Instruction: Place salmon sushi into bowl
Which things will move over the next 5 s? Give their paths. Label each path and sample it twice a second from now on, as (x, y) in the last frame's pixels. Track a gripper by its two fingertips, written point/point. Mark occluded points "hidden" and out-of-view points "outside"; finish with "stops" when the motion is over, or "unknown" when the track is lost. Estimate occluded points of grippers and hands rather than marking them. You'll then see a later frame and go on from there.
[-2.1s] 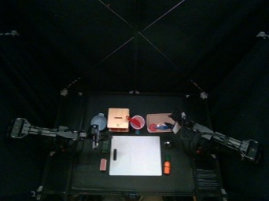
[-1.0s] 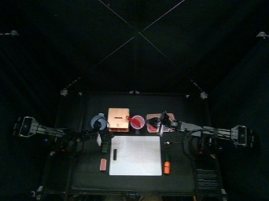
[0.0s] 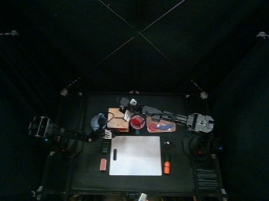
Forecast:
wooden drawer with red front: (119, 129) (119, 129) (119, 129) (118, 130) (117, 131) (117, 133) (117, 134) (117, 136) stops
robot's left gripper: (114, 129)/(120, 131) (116, 129)/(121, 131) (117, 128)/(123, 129) (117, 130)/(121, 131) (116, 133)/(120, 134) (116, 139)/(120, 140) (116, 143)/(120, 144) (115, 145)/(119, 147) (114, 147)/(120, 149) (113, 147)/(118, 151) (109, 145)/(111, 149)
robot's right gripper: (119, 110)/(119, 109) (116, 111)/(117, 111) (117, 113)/(118, 112) (118, 113)/(118, 112) (117, 113)/(118, 112) (118, 113)/(118, 112) (118, 112)/(118, 112) (118, 113)/(118, 112) (118, 113)/(118, 112) (118, 113)/(118, 113) (117, 117)/(117, 116)

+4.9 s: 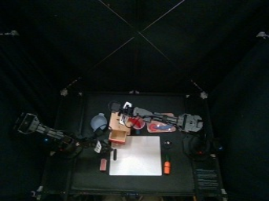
robot's left gripper: (110, 145)/(113, 149) (108, 145)/(109, 149) (111, 146)/(111, 150) (112, 140)/(110, 147) (106, 120)/(106, 128) (100, 124)/(104, 128) (96, 140)/(102, 144) (94, 151)/(102, 155) (99, 160)/(106, 164) (100, 161)/(109, 164) (101, 162)/(108, 165)
robot's right gripper: (117, 116)/(117, 115) (119, 119)/(119, 119) (120, 120)/(120, 120) (120, 120)/(120, 120) (120, 120)/(120, 120) (120, 120)/(120, 119) (120, 119)/(120, 119) (120, 119)/(120, 118) (120, 117)/(120, 116) (123, 116)/(123, 115) (124, 119)/(124, 119)

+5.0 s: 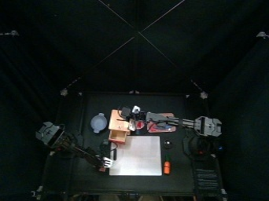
salmon sushi: (103, 165) hidden hidden hidden (118, 136) (118, 136) (118, 135) (118, 136) (118, 136) (118, 136) hidden
robot's left gripper: (101, 162)/(108, 164) (104, 154)/(111, 158) (112, 133)/(116, 140) (116, 128)/(120, 135) (118, 129)/(121, 137) (118, 129)/(121, 138) (119, 124)/(123, 132) (122, 109)/(126, 113) (124, 106)/(125, 107) (121, 109)/(122, 109) (120, 109)/(121, 110)
robot's right gripper: (124, 119)/(124, 119) (127, 121)/(128, 120) (128, 121)/(129, 121) (130, 122)/(130, 121) (130, 121)/(131, 121) (131, 121)/(131, 121) (131, 121)/(131, 121) (129, 136)/(129, 135) (119, 152)/(119, 151) (117, 153)/(117, 153) (118, 142)/(118, 142)

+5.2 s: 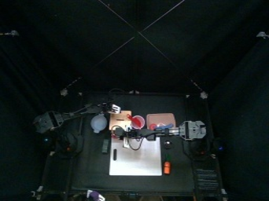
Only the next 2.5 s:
robot's left gripper: (119, 109)/(120, 109) (119, 109)/(120, 109) (117, 108)/(118, 109) (116, 107)/(118, 107) (117, 102)/(118, 103) (114, 106)/(115, 106)
robot's right gripper: (118, 138)/(118, 137) (115, 134)/(116, 134) (115, 132)/(115, 131) (115, 130)/(115, 129) (111, 138)/(111, 138) (118, 145)/(118, 144)

